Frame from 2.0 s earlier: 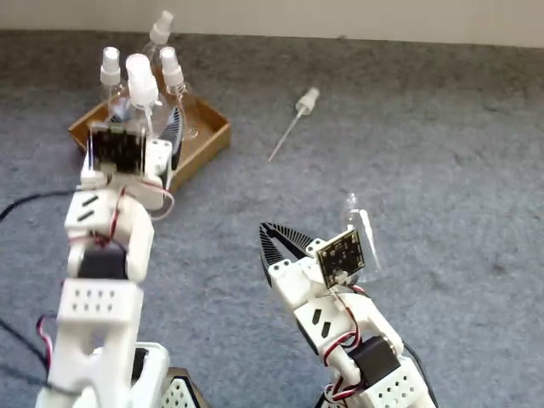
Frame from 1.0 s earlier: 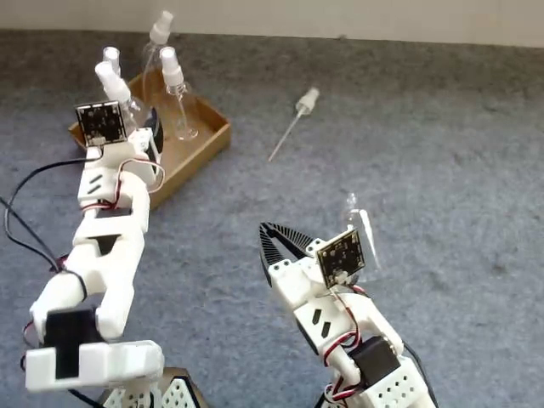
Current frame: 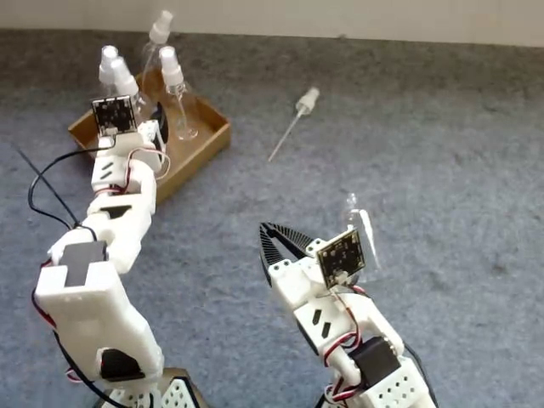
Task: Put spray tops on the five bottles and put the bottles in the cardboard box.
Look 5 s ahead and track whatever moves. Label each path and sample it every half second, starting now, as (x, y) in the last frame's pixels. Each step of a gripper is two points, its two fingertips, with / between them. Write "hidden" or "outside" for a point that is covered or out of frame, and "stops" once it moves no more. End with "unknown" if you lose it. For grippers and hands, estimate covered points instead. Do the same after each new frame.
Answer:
left gripper: (119, 112)/(159, 102) (120, 111)/(160, 102) (121, 110)/(162, 103) (121, 109)/(165, 105) (121, 110)/(166, 106) (118, 114)/(170, 113) (112, 125)/(166, 124) (104, 135)/(163, 132) (112, 154)/(186, 161) (157, 181)/(226, 193) (208, 212)/(268, 228)
right gripper: (260, 225)/(264, 223) (260, 225)/(264, 223) (260, 225)/(264, 223) (260, 225)/(264, 223) (260, 225)/(264, 223) (260, 225)/(264, 223) (260, 225)/(264, 223) (260, 226)/(264, 223) (260, 226)/(264, 224) (295, 211)/(300, 208) (337, 194)/(342, 192)

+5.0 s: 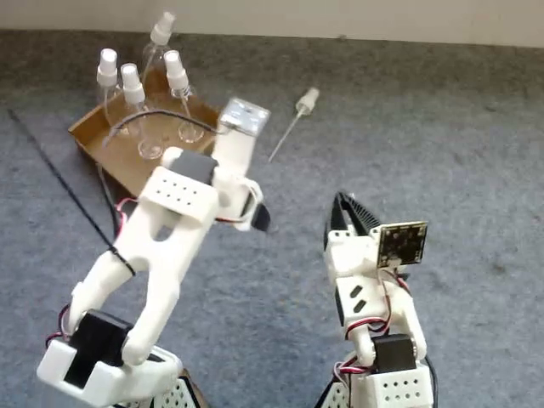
clear uncapped bottle: (360, 241) (360, 241) (360, 241) (360, 241) (349, 244) (329, 239) (320, 235) (314, 232) (313, 231) (310, 231) (306, 228)
left gripper: (208, 212)/(268, 228) (206, 216)/(262, 233) (204, 220)/(258, 236) (204, 220)/(258, 236) (204, 220)/(258, 236) (204, 220)/(258, 236) (204, 220)/(258, 236) (204, 220)/(258, 236) (202, 219)/(256, 235) stops
right gripper: (337, 194)/(342, 192) (346, 199)/(351, 197) (356, 207)/(361, 205) (373, 230)/(378, 229) (368, 249)/(374, 249) (352, 244)/(357, 244) (347, 222)/(352, 221) (345, 196)/(351, 196) (323, 136)/(328, 137) (306, 123)/(312, 124) (292, 124)/(298, 126)

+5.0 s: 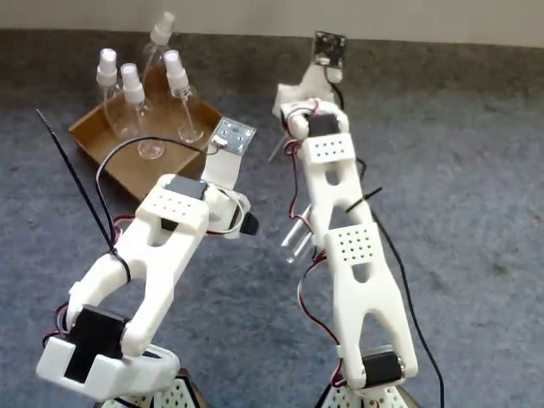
white spray top with tube: (299, 115) (305, 110) (309, 107) (308, 106) (301, 105) (311, 103) (327, 111) (340, 122) (347, 127) hidden hidden
right gripper: (292, 124)/(298, 126) (308, 127)/(313, 129) (318, 128)/(323, 129) (311, 129)/(319, 129) (300, 135)/(310, 134) (314, 135)/(322, 134) (328, 134)/(336, 134) (340, 136)/(348, 136) (352, 145)/(361, 145) (361, 155)/(371, 155) (364, 160)/(375, 160)

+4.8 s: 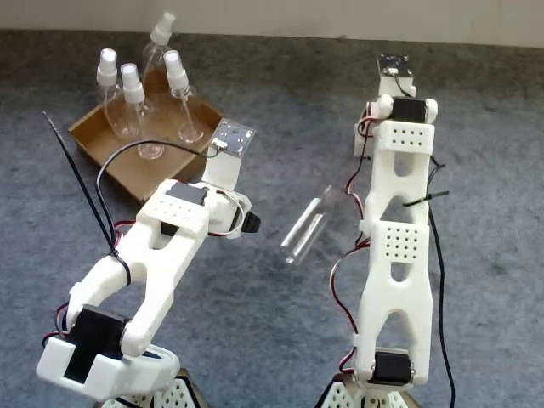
white spray top with tube: hidden hidden hidden (364, 215) (363, 225) (365, 224) (365, 223) (365, 222) (363, 226) (354, 249) (345, 271)
right gripper: (364, 156)/(374, 156) (365, 166)/(376, 166) (364, 184)/(377, 183) (360, 225)/(375, 223) (358, 236)/(376, 230) (364, 219)/(387, 215) (371, 206)/(393, 205) (372, 202)/(394, 201) (372, 202)/(393, 202) (363, 224)/(383, 223) (354, 246)/(374, 244)

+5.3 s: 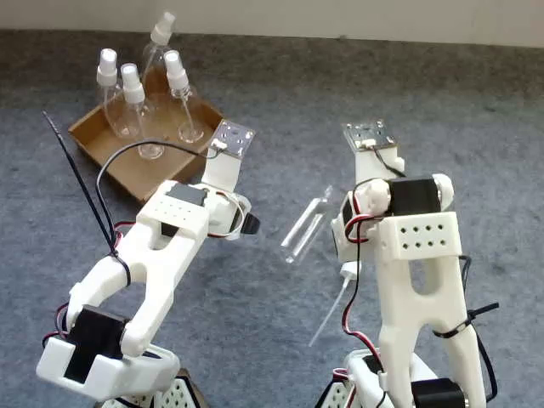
clear uncapped bottle: (306, 228) (306, 228) (306, 228) (306, 228) (306, 228) (306, 228) (306, 228) (304, 227) (297, 224) (290, 220) (286, 218)
left gripper: (203, 218)/(258, 231) (203, 218)/(258, 232) (203, 218)/(258, 233) (209, 214)/(262, 230) (219, 206)/(270, 225) (241, 200)/(287, 224) (264, 202)/(308, 228) (274, 212)/(329, 243) (277, 214)/(317, 239) (278, 215)/(306, 236) (273, 213)/(300, 233)
right gripper: (348, 259)/(369, 257) (344, 270)/(363, 268) (342, 273)/(360, 272) (353, 270)/(371, 272) (371, 269)/(388, 273) (382, 269)/(398, 274) (382, 269)/(398, 274) (382, 269)/(398, 274) (382, 269)/(398, 274) (381, 268)/(397, 273) (378, 267)/(394, 272)

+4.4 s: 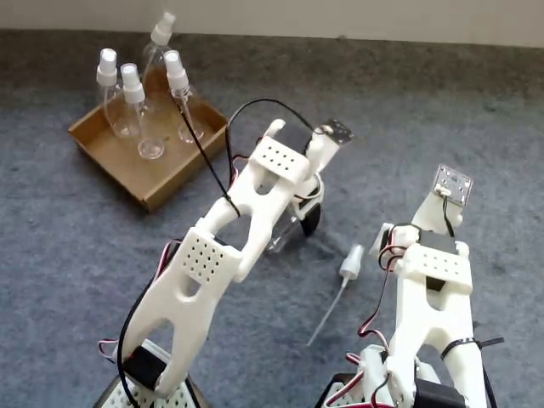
clear uncapped bottle: (291, 221) (286, 218) (282, 215) (266, 208) (223, 221) (192, 258) (192, 268) (192, 276) (192, 276) (192, 276) (192, 267)
left gripper: (279, 216)/(307, 236) (274, 214)/(302, 233) (270, 212)/(296, 231) (253, 207)/(280, 226) (211, 219)/(245, 236) (183, 252)/(214, 266) (179, 258)/(225, 285) (177, 263)/(234, 300) (176, 262)/(233, 300) (177, 261)/(229, 304) (179, 255)/(223, 290)

